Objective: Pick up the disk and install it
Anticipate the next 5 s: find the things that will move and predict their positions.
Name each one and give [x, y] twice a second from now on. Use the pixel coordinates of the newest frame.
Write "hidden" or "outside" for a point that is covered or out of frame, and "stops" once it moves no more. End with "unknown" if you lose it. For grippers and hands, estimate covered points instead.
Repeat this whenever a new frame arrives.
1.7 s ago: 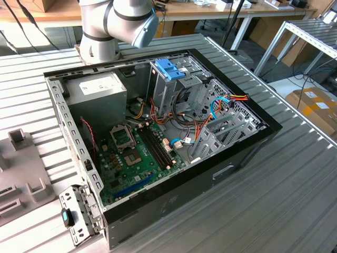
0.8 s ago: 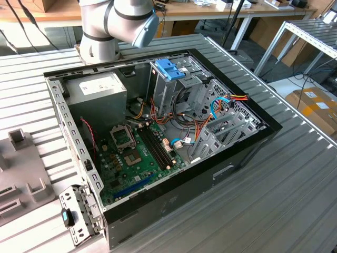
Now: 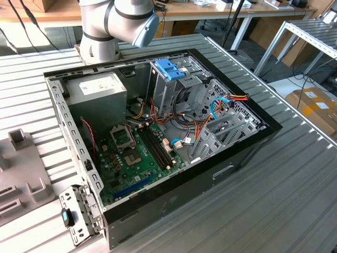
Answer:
hard disk in blue caddy: hidden hidden hidden hidden hidden [3, 99] [4, 97] [6, 92] [7, 88] [8, 83] [10, 78]

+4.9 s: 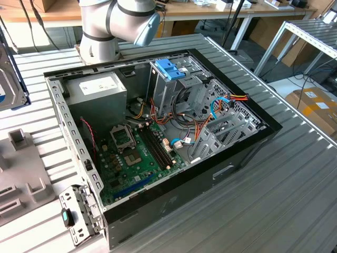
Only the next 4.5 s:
hard disk in blue caddy: [9, 80] [12, 73] [14, 68] [16, 63] [18, 62] [20, 60] [22, 59] [25, 58] [27, 57] [30, 56]

